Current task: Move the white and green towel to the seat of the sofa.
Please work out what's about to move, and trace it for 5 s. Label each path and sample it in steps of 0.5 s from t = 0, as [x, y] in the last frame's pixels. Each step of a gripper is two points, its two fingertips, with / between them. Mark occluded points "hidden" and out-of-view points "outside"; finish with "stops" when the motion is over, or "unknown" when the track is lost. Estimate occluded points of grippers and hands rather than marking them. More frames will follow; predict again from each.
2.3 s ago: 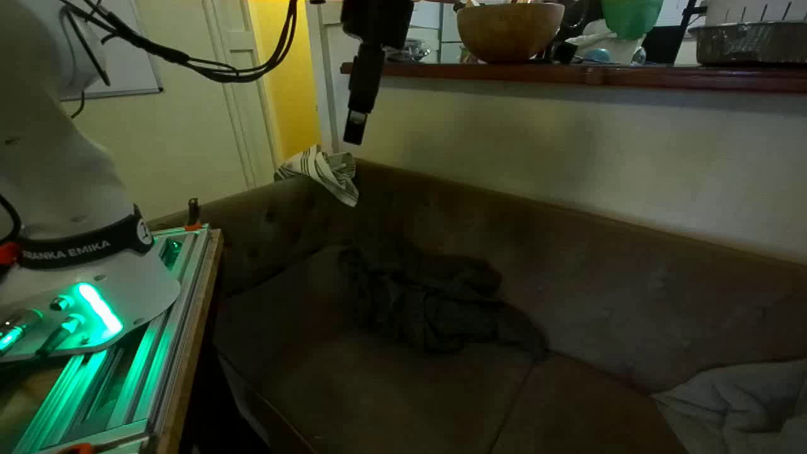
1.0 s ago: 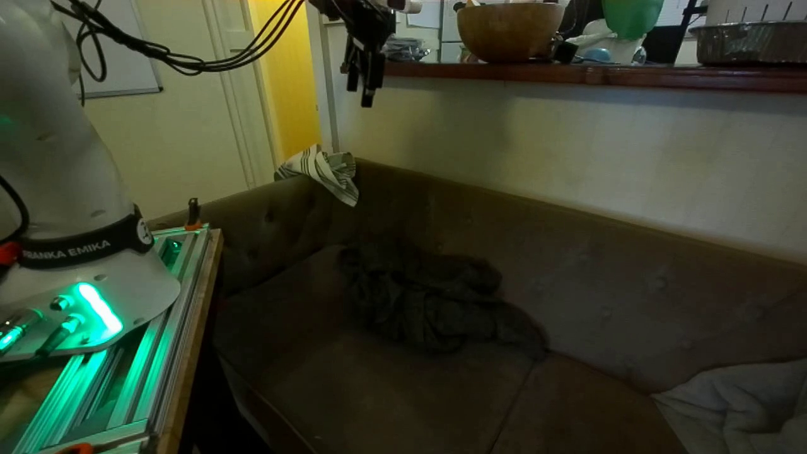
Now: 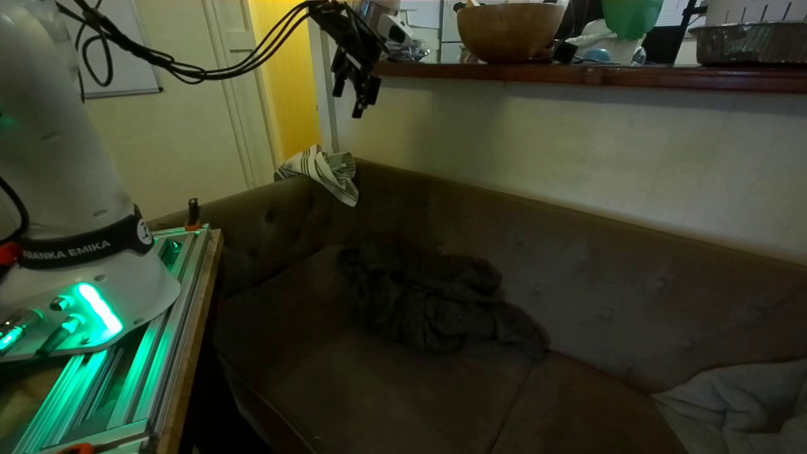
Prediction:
gripper: [357, 118]/[339, 98] [351, 121]/[338, 96] [336, 130]/[330, 104] [326, 152]/[323, 130] [325, 163]/[321, 144] [325, 160]/[321, 143] [339, 162]/[341, 146] [328, 173]/[333, 163] [329, 172]/[331, 169] [336, 170]/[337, 170] [340, 172]/[340, 171]

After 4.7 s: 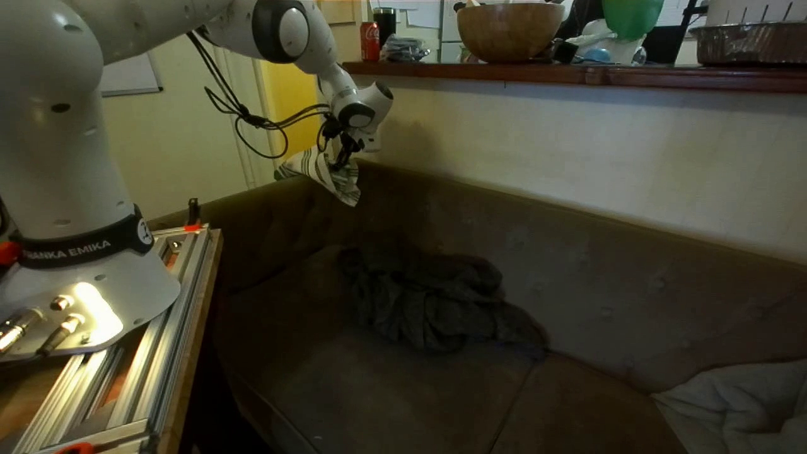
white and green striped towel: [324, 172] [327, 173] [329, 175] [332, 177] [340, 189] [370, 193] [420, 195] [453, 224] [485, 253] [521, 261] [578, 305]
gripper: [336, 170]/[336, 169] [343, 172]/[343, 171] [344, 169]/[344, 168] [345, 170]/[345, 169] [361, 176]/[361, 175] [396, 154]/[396, 152] [442, 134]/[442, 132] [462, 162]/[462, 160] [483, 171]/[484, 169] [542, 185]/[543, 182] [548, 184]/[549, 181]

